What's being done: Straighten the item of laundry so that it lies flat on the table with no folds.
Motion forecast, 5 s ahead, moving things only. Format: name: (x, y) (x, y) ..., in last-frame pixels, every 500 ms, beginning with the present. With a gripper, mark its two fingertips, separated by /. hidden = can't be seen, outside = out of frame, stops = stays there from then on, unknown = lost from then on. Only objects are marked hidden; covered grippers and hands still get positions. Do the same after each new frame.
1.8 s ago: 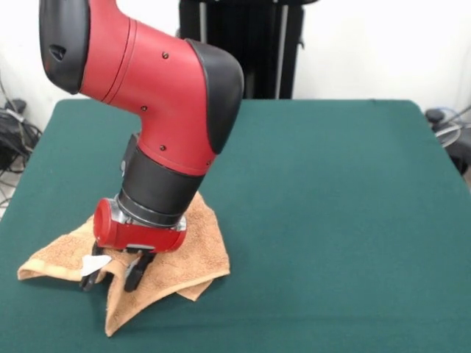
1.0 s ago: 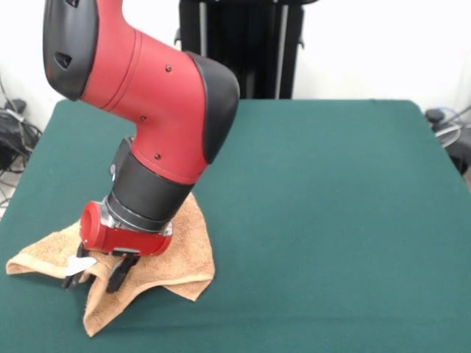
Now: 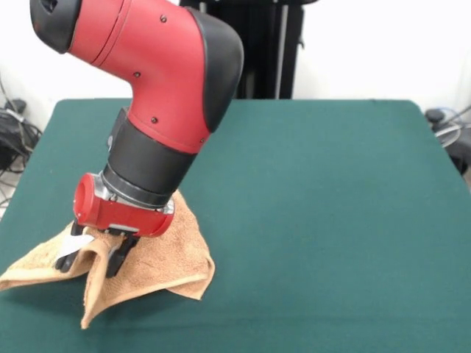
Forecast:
orange towel: (120, 254) (119, 256) (119, 257) (119, 257) (119, 257) (120, 258) (122, 257) (123, 250) (136, 213) (169, 176) (181, 145)
gripper: (105, 276)/(72, 273) (109, 277)/(75, 273) (111, 276)/(77, 272) (111, 275)/(78, 272) (111, 275)/(78, 272) (98, 273)/(97, 273) (104, 270)/(103, 269) (112, 267)/(111, 267) (130, 199)/(129, 199) (145, 129)/(144, 129) (163, 104)/(162, 103)

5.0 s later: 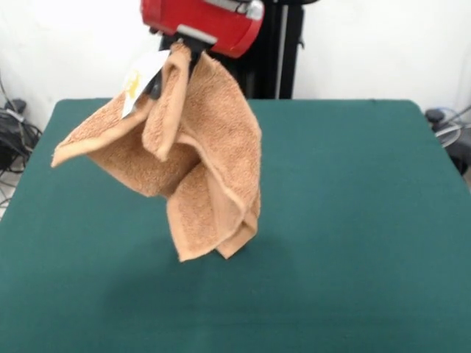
orange towel: (181, 145) (215, 119) (234, 115) (241, 134) (246, 154) (258, 143) (260, 103) (261, 76) (265, 55) (260, 47) (269, 53)
gripper: (163, 104)/(162, 103) (205, 75)/(204, 75) (225, 66)/(223, 66) (236, 91)/(235, 91) (238, 106)/(236, 105) (247, 95)/(245, 95) (247, 46)/(245, 46) outside outside outside outside

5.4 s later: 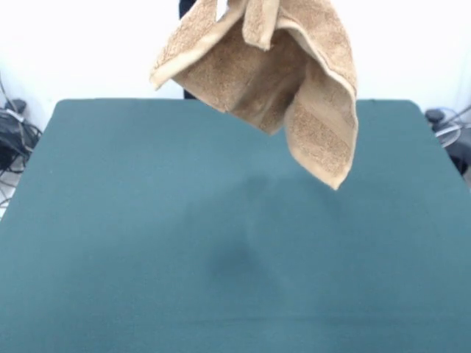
orange towel: (272, 67) (270, 74) (270, 76) (271, 76) (270, 76) (253, 76) (230, 101) (213, 202) (203, 263) stops
gripper: outside (261, 8)/(259, 8) (261, 9)/(259, 9) (261, 9)/(259, 9) (261, 6)/(260, 6) (248, 3)/(247, 3) (226, 0)/outside (245, 0)/outside outside outside outside

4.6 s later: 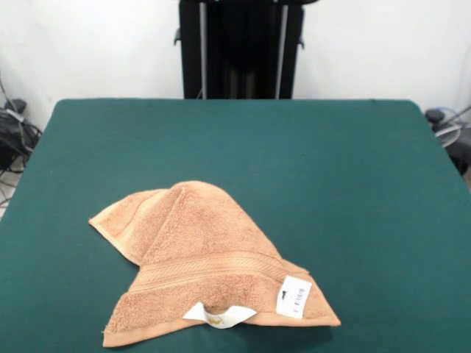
orange towel: (203, 263) (203, 263) (203, 263) (203, 263) (203, 263) (203, 263) (201, 266) (189, 273) (161, 289) (143, 294) (137, 294)
gripper: outside (232, 22)/(189, 16) (240, 110)/(200, 107) (253, 153)/(218, 153) (265, 178)/(233, 179) (275, 200)/(243, 201) (260, 218)/(229, 218) (235, 234)/(205, 233) (197, 253)/(167, 251) (177, 261)/(146, 258) (160, 258)/(127, 254)

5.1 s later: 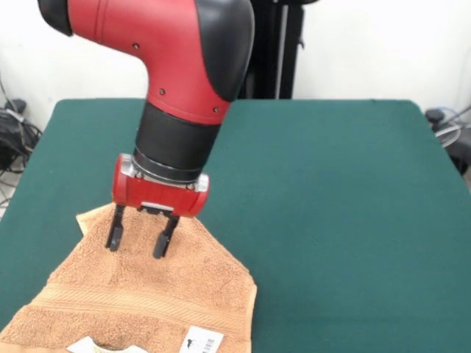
gripper: (157, 257)/(124, 253) (149, 255)/(113, 250) (154, 249)/(118, 244) (175, 253)/(140, 249) (182, 260)/(147, 257) (171, 254)/(138, 249) (157, 243)/(126, 237) (142, 237)/(110, 230) (138, 244)/(106, 237) (124, 247)/(93, 240) (122, 249)/(92, 242)

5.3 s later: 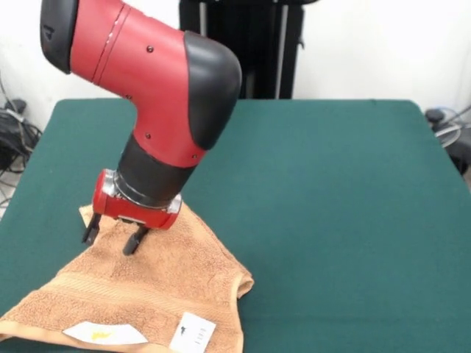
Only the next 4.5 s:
orange towel: (140, 285) (141, 287) (147, 289) (155, 292) (161, 294) (165, 295) (190, 292) (222, 271) (236, 249) (230, 221)
gripper: (124, 251)/(95, 245) (126, 260)/(96, 254) (131, 264)/(102, 258) (133, 267)/(114, 264) (137, 270)/(137, 270) (137, 270)/(137, 270) (150, 271)/(150, 271) (205, 233)/(205, 233) (242, 204)/(242, 204) (244, 162)/(244, 162)

